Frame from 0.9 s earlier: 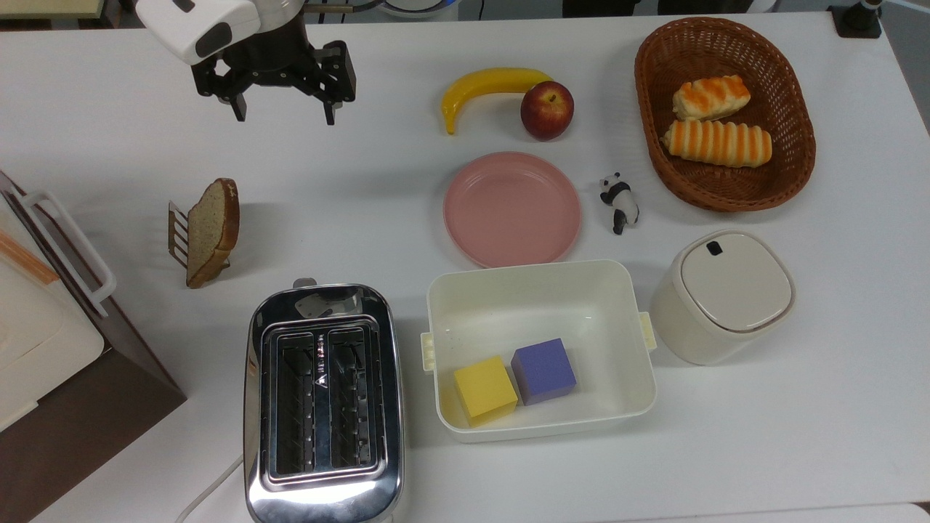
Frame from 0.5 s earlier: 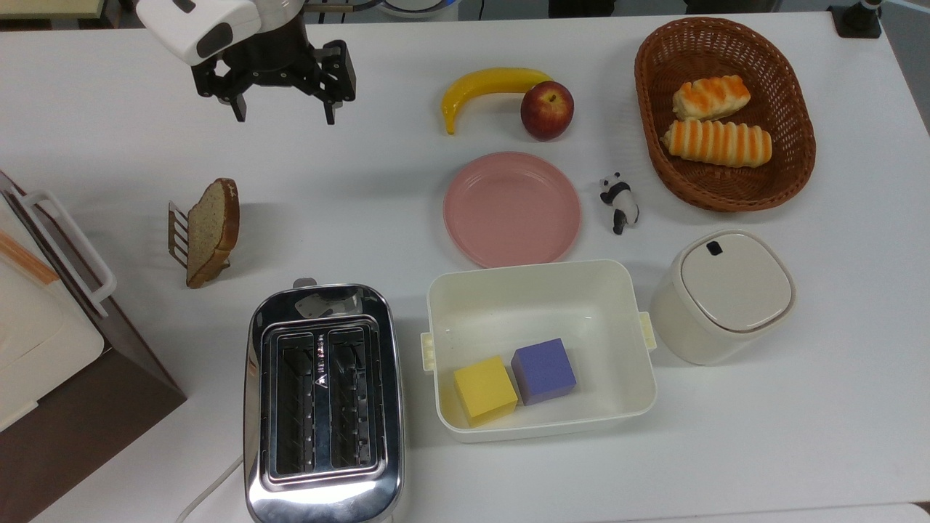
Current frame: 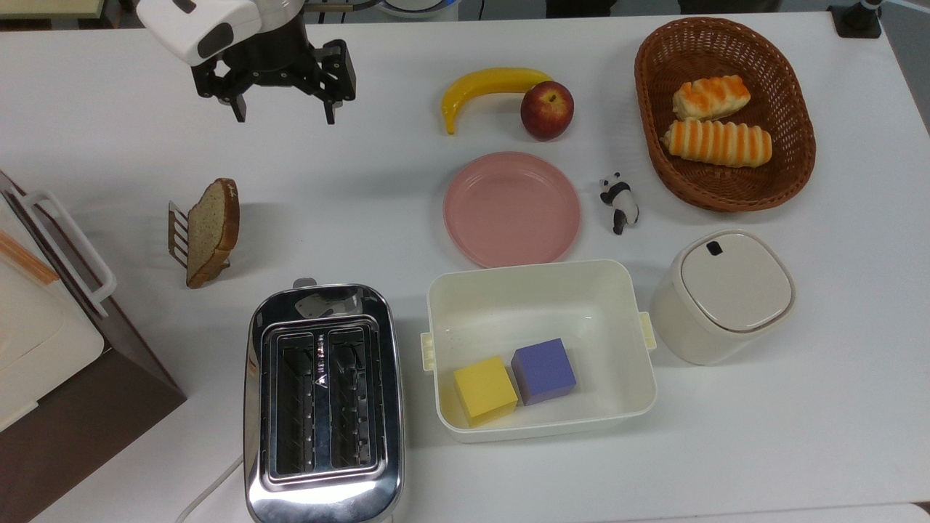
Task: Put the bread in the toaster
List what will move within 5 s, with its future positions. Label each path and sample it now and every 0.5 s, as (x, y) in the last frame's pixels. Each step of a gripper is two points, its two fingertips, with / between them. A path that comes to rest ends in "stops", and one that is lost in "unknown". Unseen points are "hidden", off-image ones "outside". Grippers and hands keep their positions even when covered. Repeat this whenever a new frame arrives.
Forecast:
slice of bread: (212, 232) (212, 232) (212, 232) (212, 232) (212, 232) (212, 232) (212, 232) (212, 232) (212, 232) (208, 232) (187, 221)
gripper: (246, 115)/(328, 117) (246, 115)/(328, 117) (225, 111)/(307, 115) (182, 101)/(262, 109) (166, 131)/(242, 142) (172, 159)/(245, 169) (183, 170)/(251, 178) (188, 174)/(255, 182) (209, 188)/(249, 192) (224, 190)/(232, 191) (206, 175)/(212, 176)

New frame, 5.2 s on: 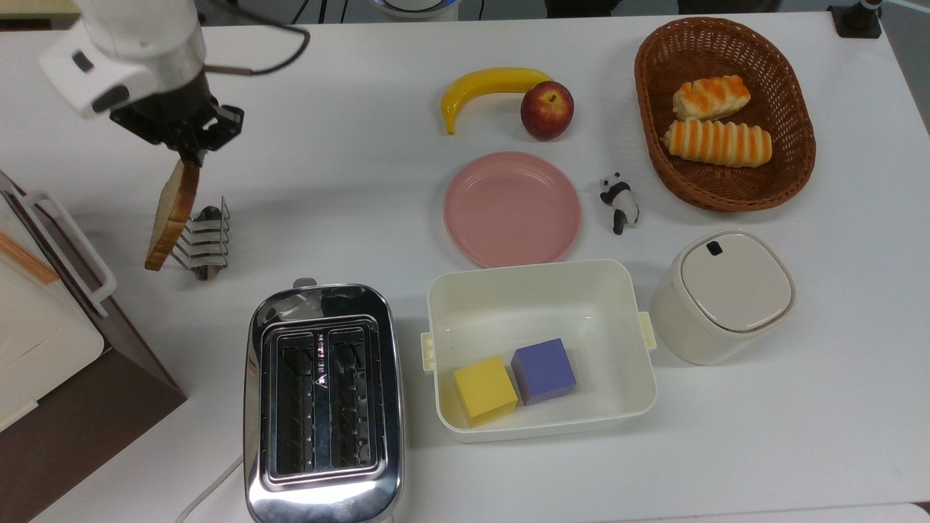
slice of bread: (173, 212) (176, 220) (203, 259) (231, 307) (283, 345) (294, 354) (296, 361) (301, 382) (305, 405) stops
gripper: (192, 159)/(199, 160) (200, 160)/(207, 161) (227, 195)/(235, 196) (262, 239)/(269, 238) (310, 278)/(317, 277) (318, 285)/(330, 284) (302, 285)/(324, 284) (265, 288)/(300, 288) (237, 281)/(287, 281) (227, 227)/(310, 227) (228, 160)/(311, 160)

